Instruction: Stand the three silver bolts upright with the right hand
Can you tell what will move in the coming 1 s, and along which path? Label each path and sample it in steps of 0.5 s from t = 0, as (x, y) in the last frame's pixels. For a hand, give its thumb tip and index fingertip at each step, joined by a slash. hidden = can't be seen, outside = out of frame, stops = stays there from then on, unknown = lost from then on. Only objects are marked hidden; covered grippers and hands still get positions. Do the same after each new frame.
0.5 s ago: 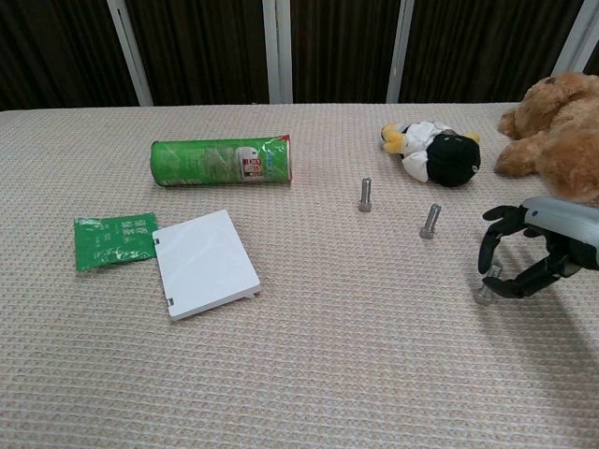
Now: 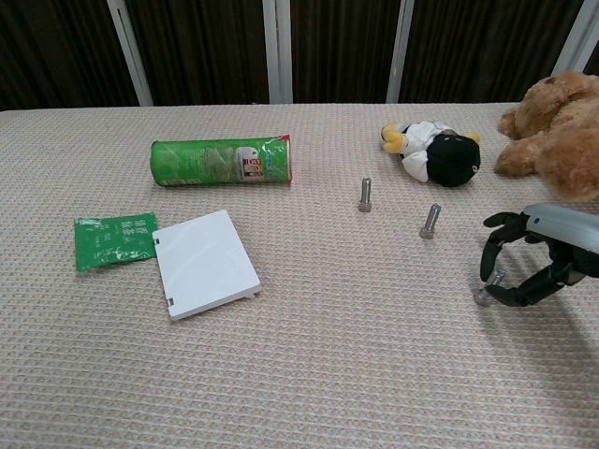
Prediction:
robot hand: (487, 289)/(484, 279) (509, 281)/(491, 234) outside

